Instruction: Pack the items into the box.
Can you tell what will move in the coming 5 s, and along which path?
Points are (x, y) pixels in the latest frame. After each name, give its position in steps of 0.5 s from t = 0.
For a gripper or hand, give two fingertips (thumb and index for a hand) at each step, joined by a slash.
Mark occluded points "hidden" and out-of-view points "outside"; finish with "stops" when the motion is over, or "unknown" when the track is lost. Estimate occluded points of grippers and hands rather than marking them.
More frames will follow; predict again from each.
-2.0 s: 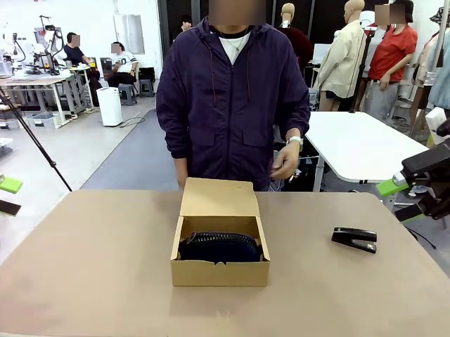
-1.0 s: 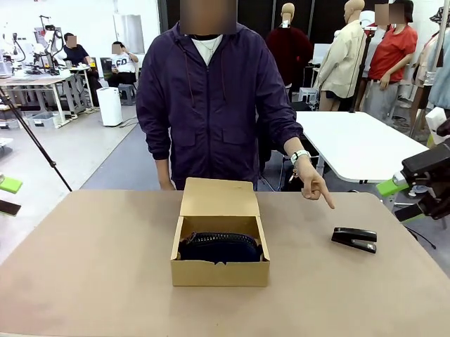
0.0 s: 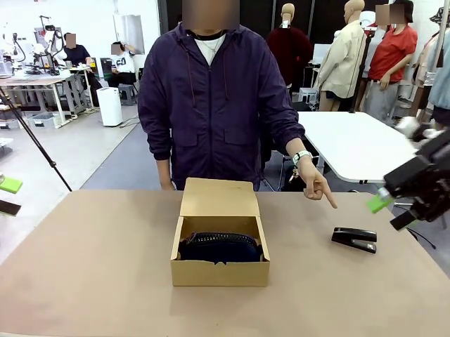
hand on the left: (176, 197)/(172, 206) (183, 196)/(178, 205) (189, 195)/(184, 204) (196, 196)/(192, 205) (195, 194)/(191, 204) (190, 191)/(186, 201) (206, 183)/(202, 193) (189, 192)/(185, 201) (184, 196)/(179, 205) stops
hand on the right: (309, 197)/(336, 208) (291, 196)/(307, 207) (272, 196)/(277, 205) (271, 198)/(275, 207) (276, 199)/(279, 208) (260, 194)/(263, 204) (256, 188)/(261, 191) (259, 193)/(263, 200) (260, 196)/(264, 205) stops
robot's right gripper: (391, 229)/(365, 213) (395, 202)/(366, 215) (407, 192)/(377, 208) (393, 215)/(363, 223) (378, 217)/(350, 224) (358, 208)/(345, 221) (362, 199)/(359, 219) (360, 203)/(358, 223) (349, 220)/(347, 239) (349, 227)/(347, 244) (349, 231)/(347, 243)

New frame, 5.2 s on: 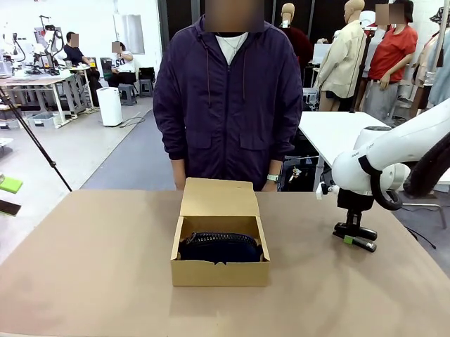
black stapler: (355, 237) (371, 224) (388, 212) (404, 199) (396, 200) (317, 176) (233, 183) (225, 213) (221, 227) stops
robot's right gripper: (349, 233)/(347, 241) (349, 235)/(348, 241) (359, 218)/(358, 224) (391, 199)/(392, 206) (384, 201)/(384, 208) (294, 174)/(296, 181) (226, 189)/(228, 197) (220, 219)/(220, 228) (214, 231)/(215, 240) (217, 230)/(218, 244) (221, 223)/(221, 246)

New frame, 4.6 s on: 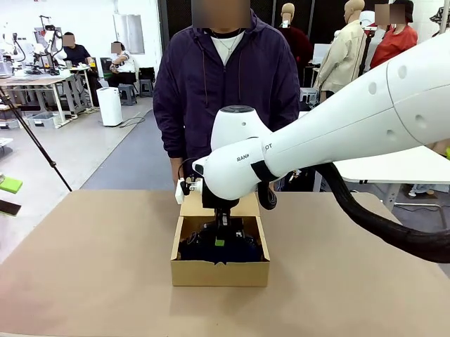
hand on the left: (186, 195)/(181, 204) (186, 195)/(181, 204) (186, 195)/(181, 204) (186, 195)/(181, 204) (188, 189)/(183, 197) (191, 183)/(185, 190) (193, 176)/(187, 183) (197, 118)/(187, 131) (200, 179)/(183, 194) (202, 187)/(186, 203) (200, 181)/(185, 196)
hand on the right: outside outside outside (257, 195)/(260, 204) (256, 189)/(260, 198) (256, 183)/(261, 191) (256, 176)/(261, 184) (255, 115)/(264, 129) (235, 172)/(252, 188) (233, 185)/(251, 201) (234, 177)/(249, 193)
robot's left gripper: (20, 189)/(19, 210) (20, 189)/(19, 210) (20, 189)/(19, 210) (20, 189)/(18, 210) (20, 189)/(18, 210) (20, 189)/(18, 210) (20, 189)/(18, 210) (20, 189)/(18, 210) (20, 189)/(18, 210) (20, 189)/(18, 210) (48, 196)/(43, 214)
robot's right gripper: (219, 229)/(219, 245) (221, 221)/(221, 243) (240, 194)/(237, 214) (312, 160)/(300, 160) (353, 181)/(352, 158) (357, 186)/(356, 162) (358, 186)/(357, 161) (358, 186)/(357, 161) (358, 186)/(357, 161) (358, 186)/(357, 161) (337, 195)/(332, 174)

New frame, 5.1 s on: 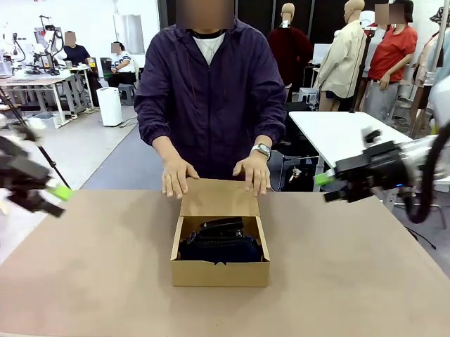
cardboard box with hinged lid: (220, 235) (220, 235) (220, 235) (220, 235) (220, 235) (220, 235) (220, 235) (220, 231) (220, 225) stops
hand on the left: (199, 178)/(186, 193) (190, 180)/(186, 191) (185, 194)/(181, 202) stops
hand on the right: (234, 175)/(247, 190) (254, 182)/(257, 190) (257, 193)/(261, 201) stops
robot's left gripper: (68, 197)/(61, 214) (122, 194)/(108, 210) (121, 194)/(107, 209) (157, 178)/(146, 195) (178, 192)/(172, 209) (186, 187)/(185, 205) (191, 193)/(190, 205) (192, 196)/(192, 206) (190, 182)/(190, 191) (187, 179)/(187, 186) (188, 180)/(188, 187)
robot's right gripper: (325, 199)/(316, 181) (287, 210)/(275, 199) (291, 207)/(278, 196) (286, 213)/(273, 201) (261, 213)/(255, 196) (247, 213)/(244, 194) (244, 210)/(242, 196) (245, 207)/(244, 197) (249, 197)/(249, 189) stops

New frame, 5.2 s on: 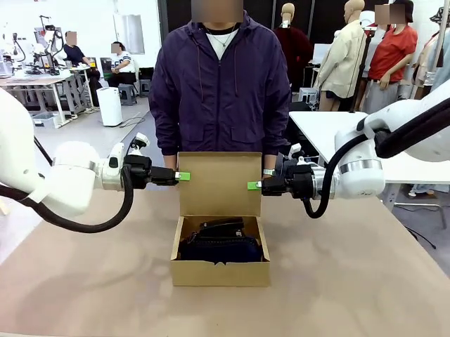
cardboard box with hinged lid: (220, 221) (220, 229) (220, 236) (220, 247) (220, 250) stops
robot's left gripper: (190, 177)/(190, 180) (193, 180)/(194, 176) (191, 197)/(194, 187) (189, 222)/(193, 209) (173, 231)/(181, 208) (131, 205)/(135, 183) (160, 170)/(160, 157) (203, 204)/(203, 191) (205, 227)/(210, 213) (204, 240)/(209, 227) (204, 239)/(210, 227)
robot's right gripper: (248, 191)/(248, 186) (249, 177)/(249, 180) (250, 185)/(250, 192) (245, 214)/(245, 223) (259, 213)/(261, 230) (307, 194)/(311, 208) (273, 174)/(269, 180) (237, 190)/(234, 199) (231, 215)/(233, 230) (231, 230)/(231, 246) (230, 232)/(231, 247)

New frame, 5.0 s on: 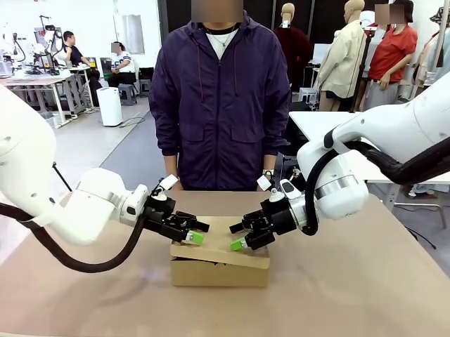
hand on the left: (183, 194)/(179, 203) (183, 194)/(179, 203) (185, 193)/(181, 202) (187, 192)/(183, 202) (189, 193)/(184, 204) (191, 194)/(185, 207) (193, 204)/(186, 217) (195, 226)/(188, 237) (196, 248)/(190, 257) (203, 247)/(196, 259) (212, 240)/(203, 256)
hand on the right: (257, 194)/(261, 203) (257, 194)/(261, 203) (261, 194)/(264, 203) (264, 194)/(267, 203) (257, 193)/(262, 205) (247, 192)/(255, 207) (243, 201)/(252, 216) (247, 226)/(255, 235) (250, 251)/(259, 254) (240, 249)/(248, 258) (226, 242)/(234, 258)
robot's left gripper: (204, 239)/(210, 227) (196, 220)/(203, 206) (169, 193)/(180, 188) (95, 183)/(103, 199) (54, 186)/(61, 209) (62, 186)/(69, 209) stops
robot's right gripper: (230, 232)/(231, 247) (239, 212)/(240, 226) (262, 188)/(264, 188) (332, 195)/(344, 177) (376, 223)/(388, 202) (370, 220)/(383, 199) stops

